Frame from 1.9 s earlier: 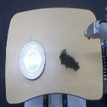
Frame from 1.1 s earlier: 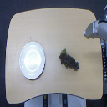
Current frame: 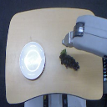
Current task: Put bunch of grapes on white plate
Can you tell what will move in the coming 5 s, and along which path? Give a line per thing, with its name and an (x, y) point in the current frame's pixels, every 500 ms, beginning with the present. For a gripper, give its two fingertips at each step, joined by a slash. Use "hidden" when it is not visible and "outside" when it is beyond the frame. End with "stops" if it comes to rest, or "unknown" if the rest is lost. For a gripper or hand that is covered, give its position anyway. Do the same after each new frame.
bunch of dark grapes: (69, 61) (69, 61) (69, 61) (69, 61) (69, 62) (69, 63) (69, 62) (69, 63) (69, 62) (69, 62) (66, 58)
grey robot gripper: (67, 47)/(80, 48) (63, 52)/(77, 53) (59, 58)/(73, 58) (60, 58)/(73, 58) (60, 59)/(74, 60) (60, 61)/(73, 61) (62, 60)/(72, 61) (65, 60)/(71, 60) (65, 60)/(70, 60) (66, 60)/(70, 60) (64, 56)/(67, 56)

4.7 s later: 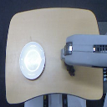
bunch of dark grapes: (69, 62) (65, 56) (61, 49) (55, 47) (46, 52) (37, 57) (33, 61) (33, 62) stops
grey robot gripper: (66, 60)/(70, 60) (62, 53)/(66, 53) (58, 46)/(62, 47) (52, 44)/(56, 44) (43, 49)/(47, 49) (34, 54)/(38, 54) (30, 58)/(34, 58) (30, 60)/(34, 59) (31, 60)/(35, 59) (29, 60)/(36, 59) (27, 60)/(37, 59)

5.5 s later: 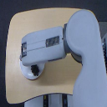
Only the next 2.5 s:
grey robot gripper: (25, 61)/(38, 59) (24, 58)/(38, 57) (22, 50)/(37, 50) (25, 41)/(40, 42) (34, 35)/(50, 36) (44, 33)/(60, 34)

